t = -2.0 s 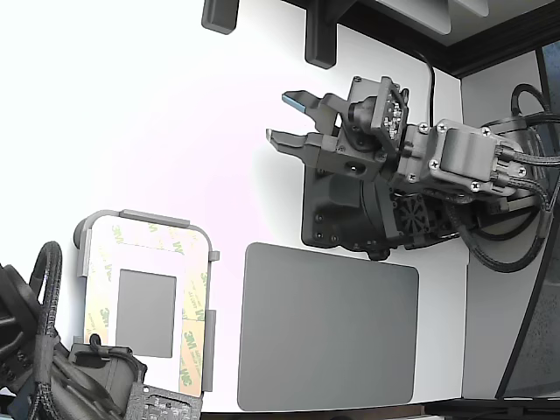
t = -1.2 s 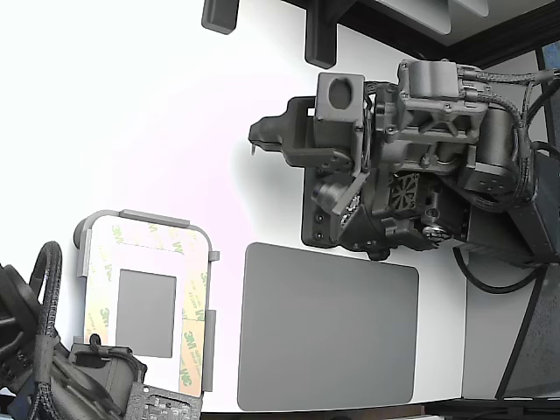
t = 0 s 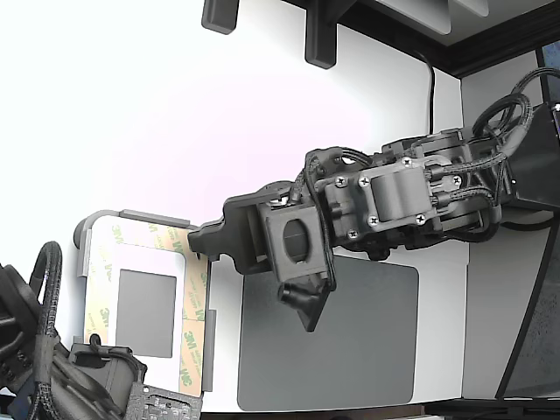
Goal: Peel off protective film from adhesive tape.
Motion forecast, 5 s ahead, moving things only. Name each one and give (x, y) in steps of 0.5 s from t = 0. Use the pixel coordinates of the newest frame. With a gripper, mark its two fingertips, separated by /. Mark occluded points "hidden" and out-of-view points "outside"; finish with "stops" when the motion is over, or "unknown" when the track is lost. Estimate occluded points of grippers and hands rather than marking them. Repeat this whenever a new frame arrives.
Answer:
right gripper: (196, 246)/(188, 240) (219, 250)/(212, 244) (176, 282)/(168, 276) (169, 323)/(161, 318) (166, 346)/(158, 341) (165, 357)/(158, 352) (164, 368)/(157, 364) (163, 371)/(156, 367) (162, 376)/(156, 373) stops

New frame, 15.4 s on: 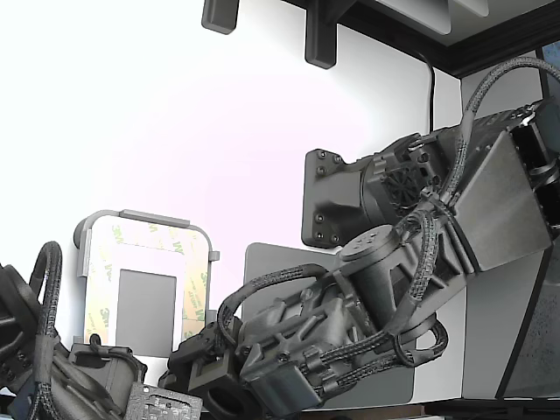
right gripper: (165, 385)/(158, 383) (167, 386)/(160, 384) (169, 386)/(162, 384) (172, 387)/(165, 385) (172, 387)/(166, 385) (175, 386)/(169, 384) (175, 382)/(169, 380) (174, 382)/(167, 380) (171, 380)/(164, 378) (170, 376)/(163, 373) (176, 336)/(173, 347)

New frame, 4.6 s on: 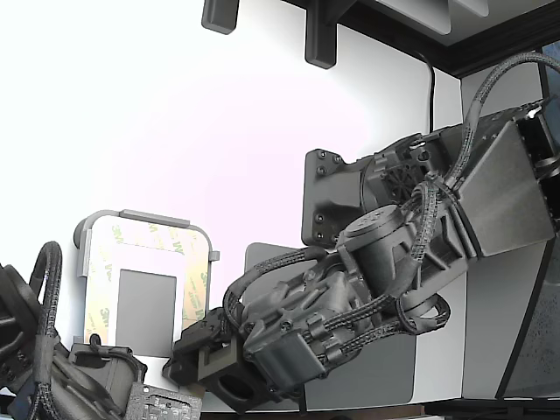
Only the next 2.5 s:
right gripper: (170, 375)/(163, 372) (178, 326)/(176, 340) (248, 276)/(254, 291) (298, 130)/(320, 96) (272, 118)/(288, 82) (258, 144)/(267, 105)

